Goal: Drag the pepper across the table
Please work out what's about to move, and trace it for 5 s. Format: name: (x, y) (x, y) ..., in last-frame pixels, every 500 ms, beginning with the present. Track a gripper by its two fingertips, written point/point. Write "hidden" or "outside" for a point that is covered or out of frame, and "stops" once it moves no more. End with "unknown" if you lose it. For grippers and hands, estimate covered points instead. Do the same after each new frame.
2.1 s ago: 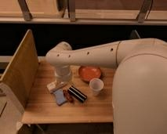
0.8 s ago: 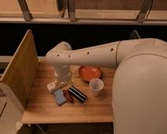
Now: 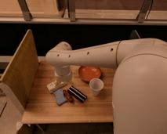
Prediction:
robot's right gripper: (58, 88)/(75, 86) (55, 85)/(71, 83) (63, 89)/(78, 88) (63, 89)/(78, 89) (68, 94)/(73, 94) (68, 100)/(78, 100) (67, 99)/(81, 99) (66, 100)/(80, 99) (64, 98)/(78, 97) (60, 100)/(75, 98) (64, 102)/(78, 101)

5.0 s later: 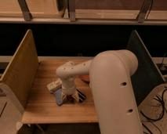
red pepper: (69, 96) (71, 96) (74, 95) stops
blue sponge: (60, 97) (62, 95) (66, 95) stops
black eraser with white stripes: (77, 94) (79, 93) (82, 92) stops
robot's right gripper: (64, 102)/(78, 101) (68, 100)/(82, 101) (69, 98)/(83, 99) (71, 97)/(85, 99) (72, 96)/(86, 98) (67, 97)/(81, 98) (66, 96)/(81, 97) (71, 95)/(85, 97) (71, 98)/(85, 99) (72, 96)/(85, 98) (72, 96)/(86, 98)

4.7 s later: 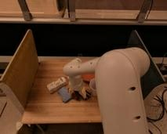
red pepper: (75, 94) (75, 94) (75, 94) (75, 94) (73, 95) (73, 94) (73, 92) (74, 89) (74, 86) (73, 81) (71, 76)
black eraser with white stripes: (82, 92) (82, 92) (82, 92) (82, 92) (82, 90) (82, 90) (82, 90) (83, 88) (84, 85) (82, 84) (81, 83)
robot's right gripper: (72, 96)/(85, 97) (72, 96)/(85, 98) (70, 96)/(84, 98) (73, 98)/(81, 99) (75, 98)/(77, 99) (75, 97)/(77, 97) (74, 95)/(76, 95) (76, 93)/(78, 93) (75, 89)/(78, 89) (73, 86)/(76, 85) (71, 79)/(74, 78)

